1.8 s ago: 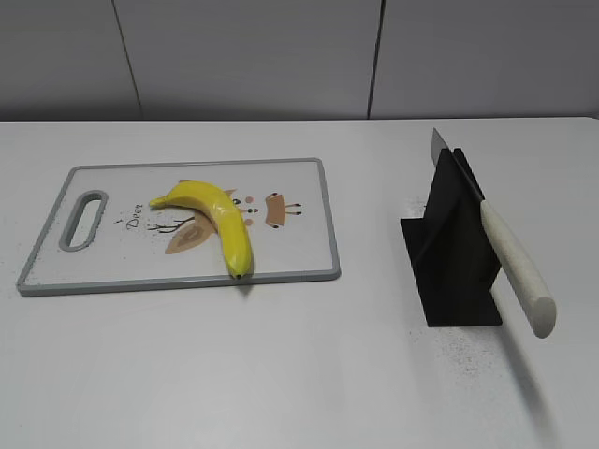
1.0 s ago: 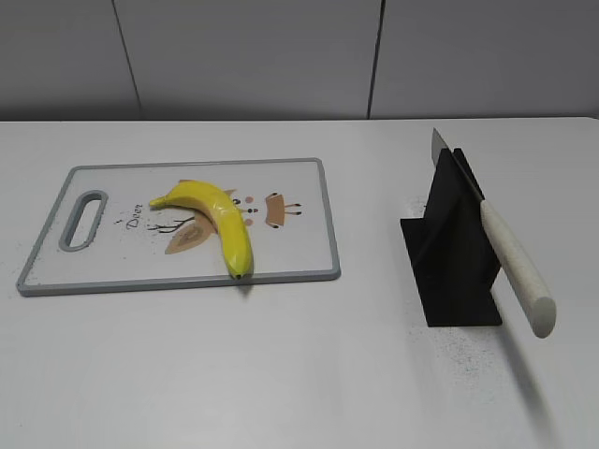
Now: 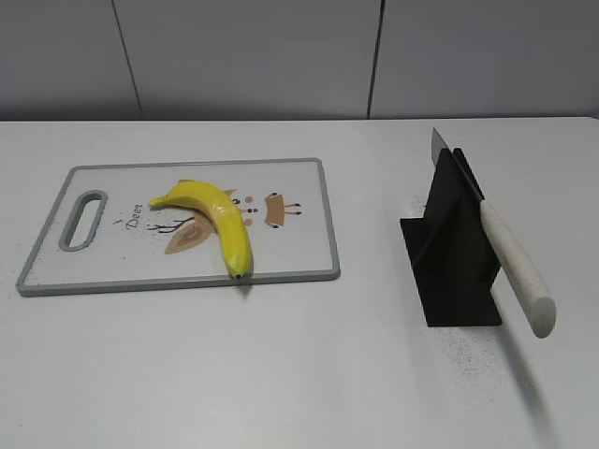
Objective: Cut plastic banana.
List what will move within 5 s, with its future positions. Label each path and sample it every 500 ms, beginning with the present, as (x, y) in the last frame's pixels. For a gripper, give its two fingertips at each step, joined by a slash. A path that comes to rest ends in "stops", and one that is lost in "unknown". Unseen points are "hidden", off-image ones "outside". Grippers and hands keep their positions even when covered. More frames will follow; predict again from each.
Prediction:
knife with white handle: (492, 231) (492, 231) (492, 231) (492, 231) (492, 231) (498, 228) (511, 215) (527, 165) (522, 82) (458, 69) (349, 118)
robot's right gripper: outside outside outside (499, 239)/(562, 236) (468, 287)/(526, 282) (484, 300)/(506, 299) (499, 264)/(522, 265) (515, 213)/(539, 214) (534, 103)/(559, 104) (523, 119)/(537, 106) (440, 129)/(439, 112)

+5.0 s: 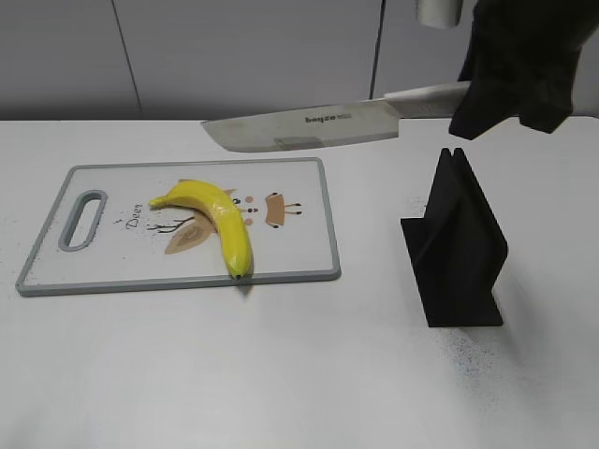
knife with white handle: (354, 119) (299, 113) (266, 102) (237, 91) (230, 93) (241, 107) (251, 120) (268, 115) (291, 95) (332, 74) (420, 54)
robot's left gripper: outside outside (58, 28)/(73, 84) (134, 49)/(141, 95) (143, 95)/(143, 95) (183, 189)/(183, 189) (193, 198)/(193, 199) (166, 101)/(166, 101) (162, 74)/(170, 123) (39, 63)/(84, 82) outside
robot's right gripper: (447, 131)/(446, 114) (388, 116)/(386, 100) (318, 95)/(316, 81) (304, 89)/(301, 75) (305, 83)/(302, 69) (322, 179)/(321, 169) (329, 194)/(328, 184) (335, 110)/(334, 98) (342, 110)/(341, 98) (373, 61)/(380, 51) (413, 22)/(432, 22)

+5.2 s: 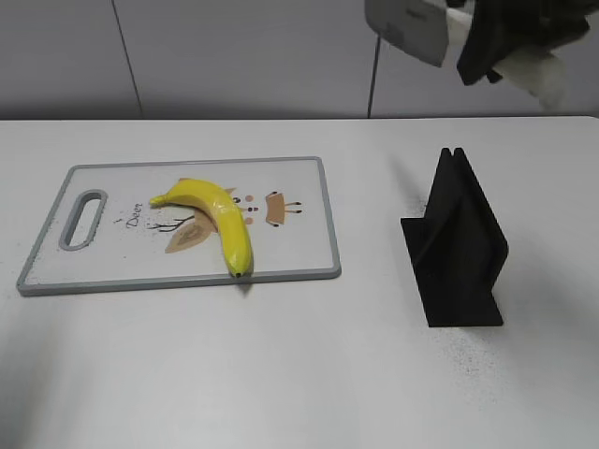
knife with white handle: (462, 44) (507, 115) (515, 156) (510, 172) (500, 192) (491, 212) (487, 219) stops
robot's right gripper: (457, 73)/(477, 74) (515, 164)/(537, 165) (504, 193)/(525, 195) (500, 206)/(521, 208) (489, 244)/(509, 245) (471, 251)/(520, 255) (512, 199)/(589, 202) outside outside outside outside

